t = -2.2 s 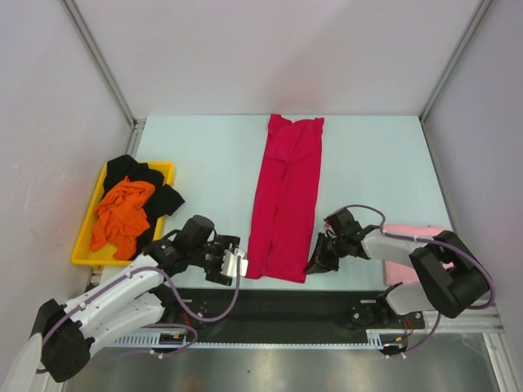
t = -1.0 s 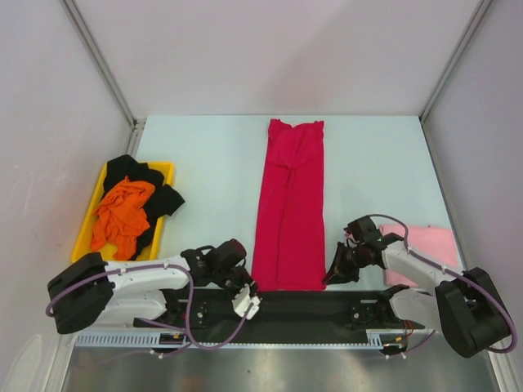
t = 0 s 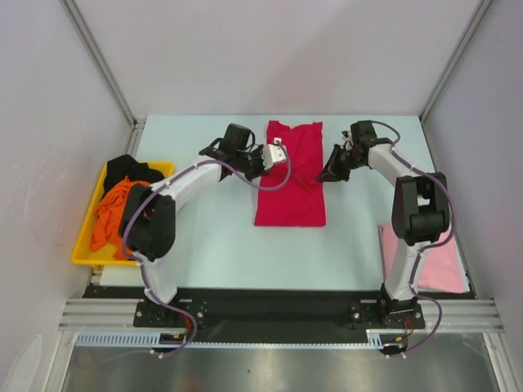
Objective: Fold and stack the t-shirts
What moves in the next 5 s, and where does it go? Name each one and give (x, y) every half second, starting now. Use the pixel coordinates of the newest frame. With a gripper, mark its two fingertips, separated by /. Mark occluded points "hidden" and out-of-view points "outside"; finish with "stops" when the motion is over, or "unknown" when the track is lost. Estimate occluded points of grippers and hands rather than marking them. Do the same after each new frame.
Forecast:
red t-shirt: (292, 175) (292, 173) (292, 173) (292, 173) (292, 173) (292, 173) (292, 173) (292, 173) (290, 189) (287, 210) (284, 214)
robot's left gripper: (270, 174)/(270, 174) (268, 167)/(268, 167) (263, 156)/(268, 167) (257, 157)/(265, 168) (256, 170)/(265, 183) (267, 202)/(266, 220) (263, 211)/(261, 228) (264, 213)/(263, 215) (260, 219)/(260, 219) (241, 253)/(241, 253) (250, 201)/(250, 201)
robot's right gripper: (318, 180)/(318, 180) (320, 176)/(320, 176) (319, 165)/(331, 172) (304, 188)/(305, 189) (304, 169)/(305, 169) (319, 183)/(329, 187) (316, 219)/(327, 225) (315, 217)/(318, 219) (320, 227)/(320, 227) (318, 261)/(318, 261) (319, 213)/(319, 213)

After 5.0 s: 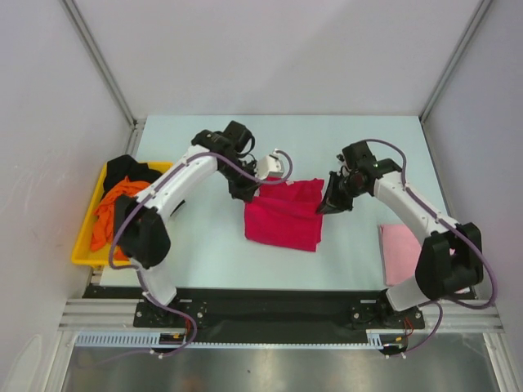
red t-shirt: (284, 214) (285, 207) (286, 203) (286, 203) (288, 202) (292, 201) stops
robot's left gripper: (250, 201)/(250, 201) (256, 177)/(256, 177) (256, 164)/(261, 173) (247, 158)/(258, 167) (251, 165)/(262, 173) (256, 163)/(267, 172) (259, 168)/(268, 175) (261, 165)/(268, 171) (266, 170)/(267, 171) (268, 169)/(268, 169) (260, 163)/(270, 170)
robot's right gripper: (319, 213)/(319, 213) (318, 192)/(318, 192) (320, 181)/(328, 186) (317, 189)/(325, 192) (317, 199)/(317, 199) (325, 194)/(325, 194) (326, 189)/(328, 190) (321, 164)/(327, 166) (319, 165)/(323, 166) (320, 171)/(331, 175) (322, 167)/(332, 171)

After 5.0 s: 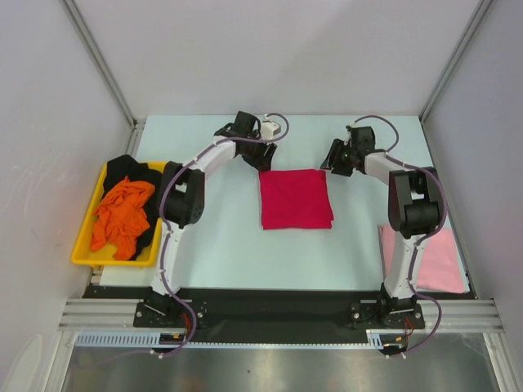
red t-shirt: (296, 199) (296, 199) (296, 199) (296, 199) (296, 199) (297, 200) (315, 221) (341, 238) (356, 239) (372, 240) (391, 242)
robot's left gripper: (260, 163)/(270, 170) (259, 163)/(263, 166) (269, 172)/(273, 175) (261, 164)/(273, 172) (235, 161)/(250, 172) (232, 174)/(247, 185) (231, 167)/(246, 180) (232, 162)/(247, 175) (231, 152)/(246, 166) (231, 146)/(245, 160) (231, 148)/(245, 161)
robot's right gripper: (322, 167)/(332, 171) (320, 165)/(321, 165) (313, 174)/(313, 174) (320, 165)/(337, 172) (317, 198)/(331, 203) (319, 202)/(319, 202) (341, 226)/(341, 226) (370, 235)/(370, 235) (383, 230)/(383, 230) (405, 231)/(405, 231) (419, 234)/(419, 234)

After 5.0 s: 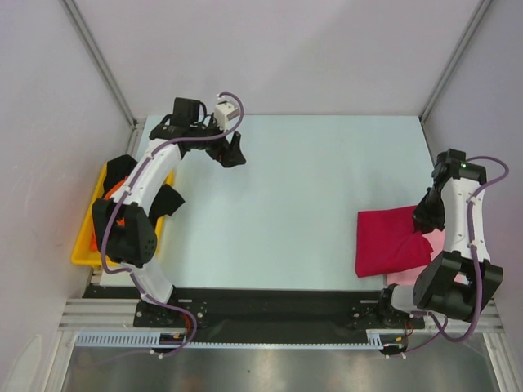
red t-shirt: (391, 242) (400, 243) (410, 246) (425, 251) (446, 255) stops
folded pink t-shirt: (424, 258) (427, 259) (431, 260) (440, 264) (448, 265) stops
robot's left gripper: (231, 148)/(245, 161) (232, 146)/(246, 159) (232, 144)/(246, 157) (235, 146)/(249, 159) (238, 147)/(252, 160) (237, 146)/(251, 160) (237, 147)/(251, 160) (233, 150)/(247, 164) (203, 161)/(221, 178) (176, 198)/(198, 214) (168, 199)/(193, 213)
robot's right gripper: (419, 234)/(419, 234) (430, 237)/(430, 237) (446, 247)/(446, 247) (462, 254)/(462, 254) (479, 249)/(479, 249) (472, 237)/(500, 240) (412, 213)/(434, 218) (395, 224)/(412, 236) (390, 199)/(417, 214) (391, 178)/(419, 189) (402, 176)/(431, 191)

